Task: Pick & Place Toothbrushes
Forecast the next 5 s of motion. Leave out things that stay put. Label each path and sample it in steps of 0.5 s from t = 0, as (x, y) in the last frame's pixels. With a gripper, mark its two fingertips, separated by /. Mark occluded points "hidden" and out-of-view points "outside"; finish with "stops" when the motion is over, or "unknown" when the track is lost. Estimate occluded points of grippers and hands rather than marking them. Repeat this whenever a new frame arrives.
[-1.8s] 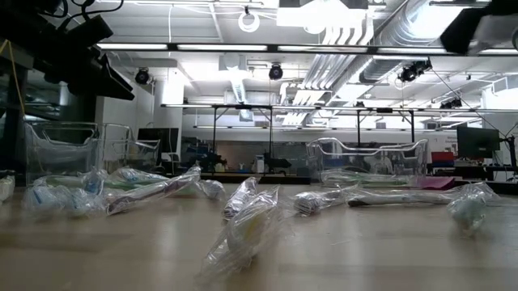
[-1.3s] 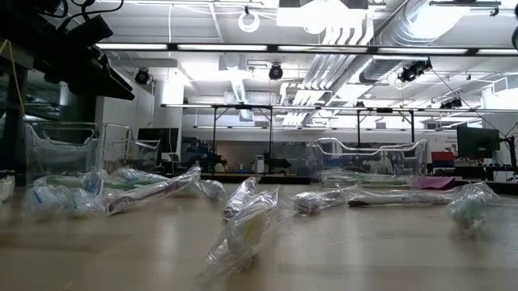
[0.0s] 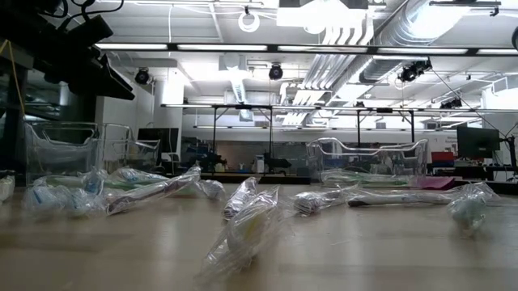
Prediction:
wrapped green toothbrush: (468, 210) (468, 210) (468, 210) (468, 210) (468, 210) (468, 210) (468, 210) (466, 209) (447, 206) (425, 202) (441, 202)
robot's right gripper: outside outside outside outside (510, 150)/(479, 144) (475, 173)/(445, 168) (485, 192)/(457, 188) (476, 191)/(452, 188) (479, 203)/(455, 199) (480, 211)/(468, 209) (493, 207)/(489, 206)

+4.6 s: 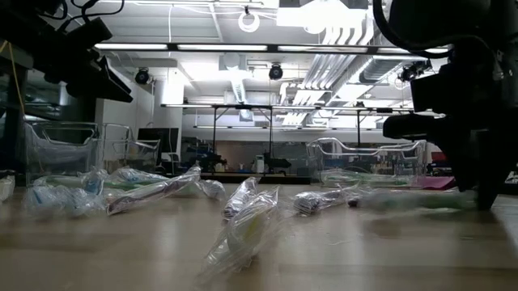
wrapped green toothbrush: (422, 201) (444, 202) (414, 170) (384, 127) (377, 115) (369, 121) (360, 133) (362, 169) (366, 176) stops
robot's right gripper: (477, 211)/(470, 210) (496, 203)/(493, 202) (478, 167)/(474, 167) (435, 116)/(433, 116) (409, 107)/(409, 106) (405, 108)/(405, 107) (392, 126)/(392, 125) (392, 129)/(390, 127) (396, 134)/(397, 131) (398, 129)/(400, 129) (389, 106)/(390, 112)

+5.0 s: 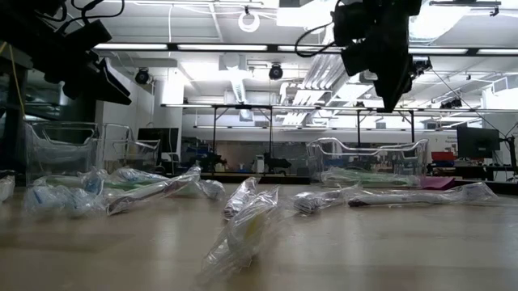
wrapped dark purple toothbrush: (420, 196) (420, 196) (420, 196) (420, 196) (420, 196) (420, 196) (420, 196) (422, 196) (425, 191) (431, 160) (465, 102)
robot's left gripper: (126, 95)/(128, 102) (126, 95)/(128, 102) (125, 94)/(126, 103) (130, 78)/(133, 89) (134, 67)/(138, 78) (135, 68)/(139, 79) (134, 81)/(134, 92) (135, 83)/(135, 92) (135, 83)/(135, 92) stops
robot's right gripper: (389, 106)/(390, 112) (423, 122)/(417, 129) (435, 125)/(424, 129) (420, 128)/(409, 129) (422, 136)/(400, 140) (416, 162)/(396, 162) (413, 199)/(393, 193) (415, 213)/(400, 208) (411, 210)/(410, 210) (411, 169)/(410, 169) (469, 105)/(467, 105)

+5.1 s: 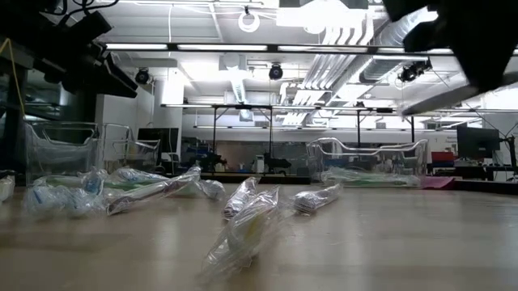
wrapped dark purple toothbrush: (474, 91) (503, 53) hidden hidden hidden hidden hidden hidden hidden hidden hidden
robot's right gripper: (484, 94)/(482, 94) outside outside outside outside outside (399, 63)/(394, 66) (360, 127)/(343, 121) (338, 168)/(323, 161) (334, 177)/(315, 170) (342, 191)/(322, 183)

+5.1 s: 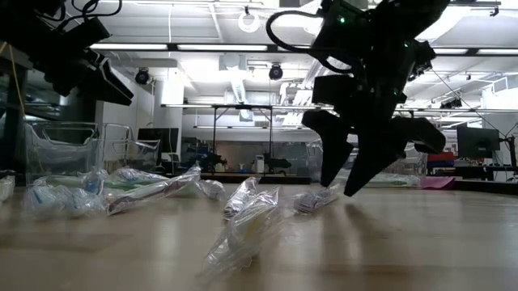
wrapped purple toothbrush: (316, 199) (313, 197) (306, 195) (299, 193) (294, 160) (316, 94) (350, 37) (364, 1) hidden hidden hidden
wrapped purple toothbrush: (240, 199) (236, 198) (223, 194) (206, 190) stops
wrapped yellow toothbrush: (244, 230) (239, 227) (215, 216) (180, 200) (176, 198) stops
robot's right gripper: (345, 196)/(325, 187) (342, 197)/(329, 191) (336, 194)/(335, 194) (338, 194)/(337, 194) (342, 160)/(342, 160) (367, 52)/(367, 53) (441, 20)/(440, 21) outside outside outside outside

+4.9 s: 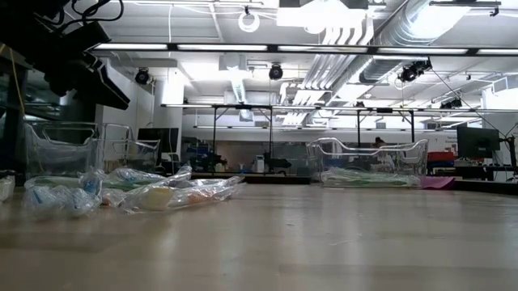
wrapped purple toothbrush: (204, 189) (204, 189) (204, 189) (204, 189) (204, 189) (204, 189) (203, 189) (208, 188) (238, 167) (249, 83) (266, 2)
wrapped yellow toothbrush: (176, 198) (176, 198) (176, 198) (176, 198) (176, 198) (177, 198) (179, 198) (194, 199) (260, 200) (265, 200) (265, 200)
robot's left gripper: (126, 102)/(125, 107) (126, 102)/(125, 107) (125, 104)/(124, 108) (119, 119)/(116, 123) stops
robot's right gripper: outside outside outside (273, 70)/(283, 77) (224, 150)/(241, 155) (236, 169)/(254, 173) (224, 176)/(242, 181) (230, 180)/(236, 181) (233, 138)/(233, 138) (250, 13)/(250, 13) outside

